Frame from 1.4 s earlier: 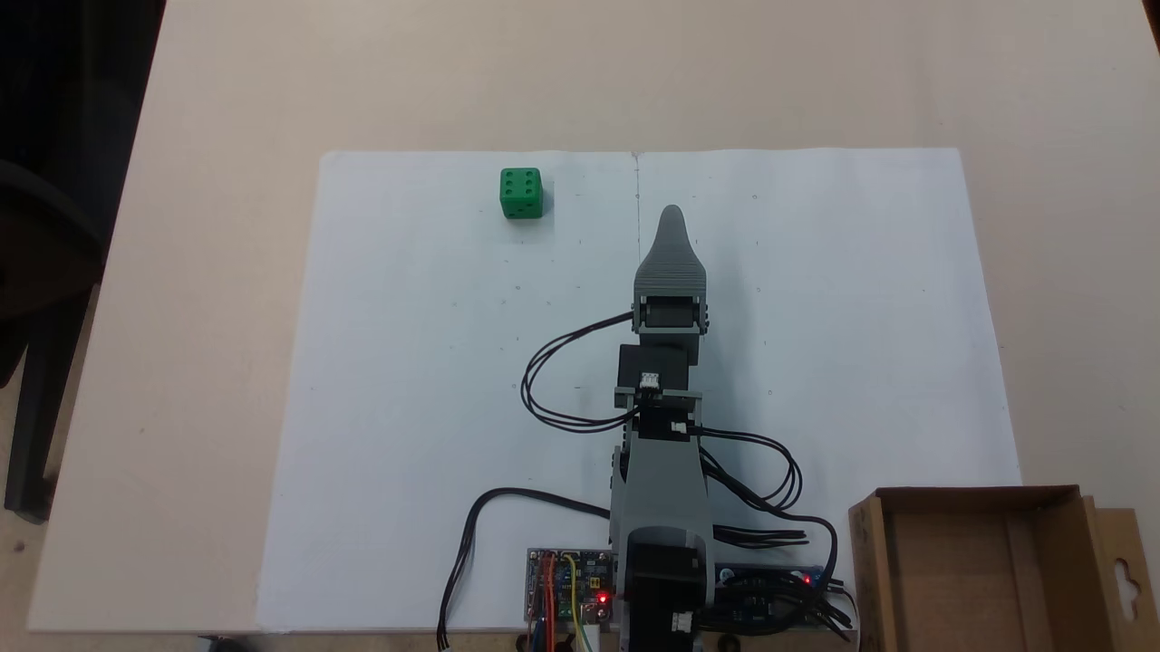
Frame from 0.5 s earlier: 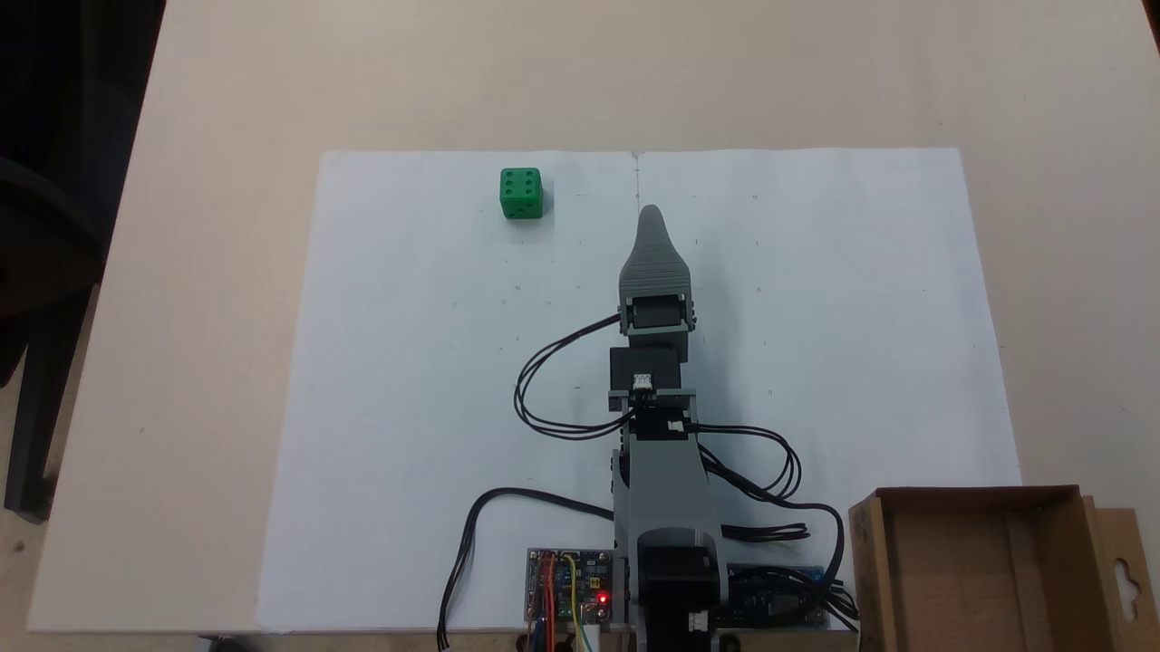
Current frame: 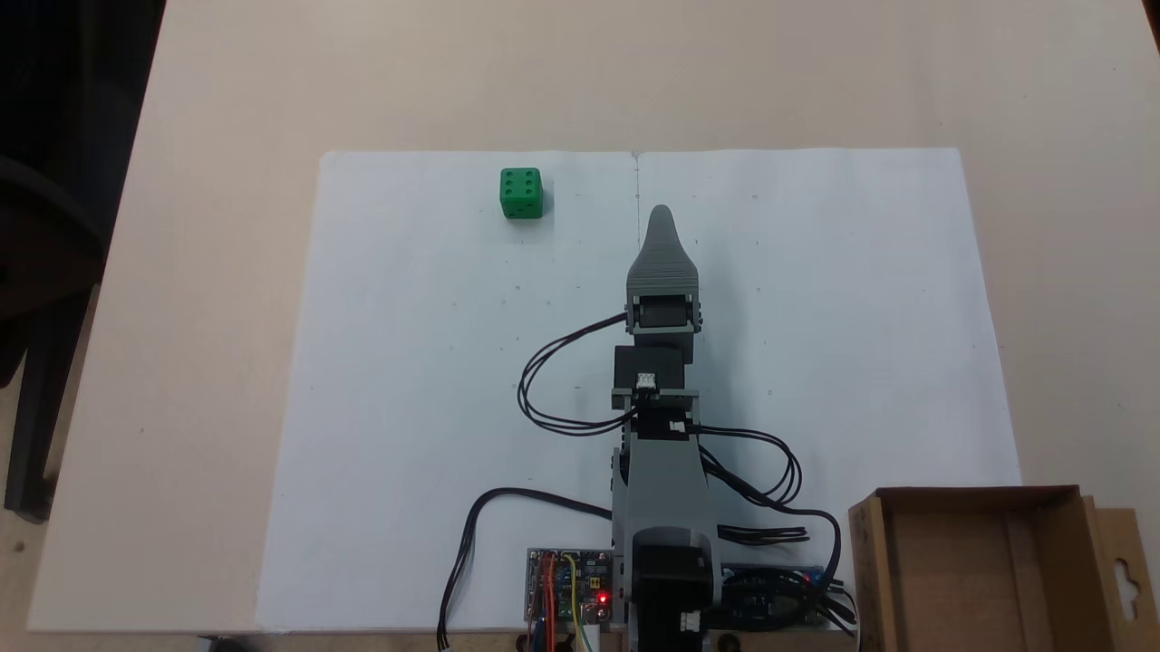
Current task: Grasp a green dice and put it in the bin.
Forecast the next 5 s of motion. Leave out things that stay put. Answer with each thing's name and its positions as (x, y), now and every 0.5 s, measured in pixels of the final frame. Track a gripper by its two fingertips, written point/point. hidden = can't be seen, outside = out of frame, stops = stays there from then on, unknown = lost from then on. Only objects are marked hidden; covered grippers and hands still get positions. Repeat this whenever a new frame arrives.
gripper: (663, 208)/(660, 237) (648, 159)/(648, 203) (628, 119)/(630, 180) (597, 163)/(597, 223) (572, 139)/(569, 196) (568, 138)/(563, 190) (528, 143)/(524, 195) (511, 137)/(508, 189) (512, 147)/(509, 197) (514, 155)/(511, 203) (514, 158)/(511, 206)

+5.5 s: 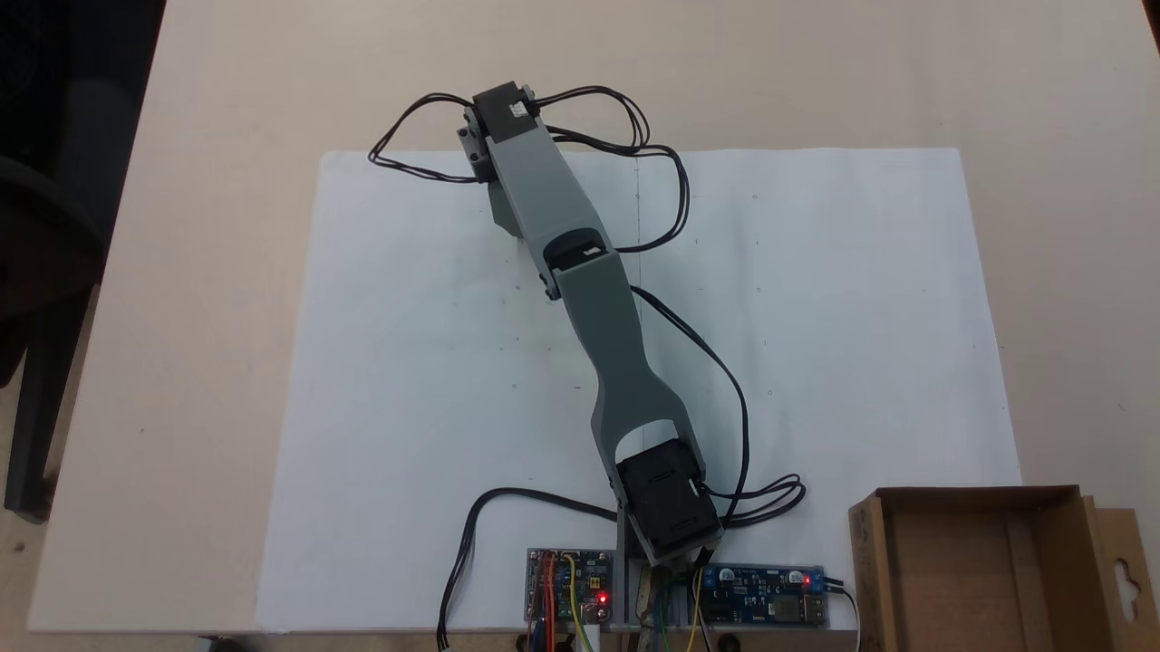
gripper: (519, 158)/(515, 204) (518, 178)/(516, 205) (561, 145)/(555, 172) (781, 114)/(756, 142) (971, 278)/(933, 294) (1064, 429)/(1019, 439) (1058, 548)/(1014, 553) (1065, 549)/(986, 560) outside/(1128, 425) (896, 74)/(865, 136) (655, 163)/(655, 218)

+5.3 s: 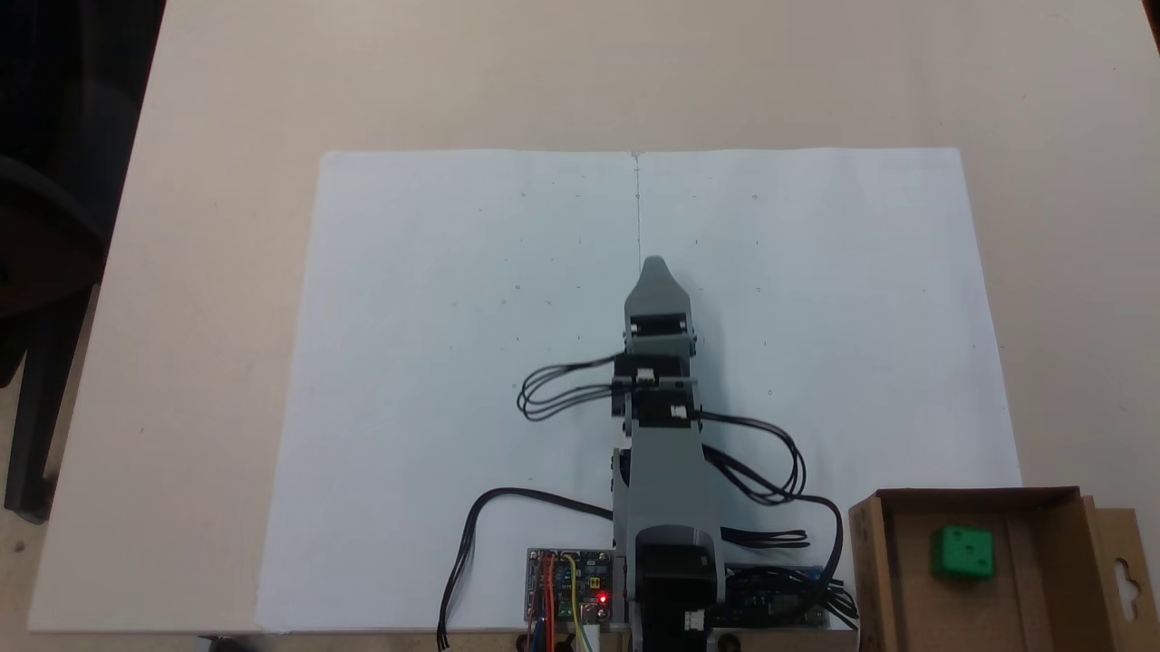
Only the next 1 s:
gripper: (650, 245)/(651, 296) (657, 230)/(657, 271) (668, 213)/(666, 245)

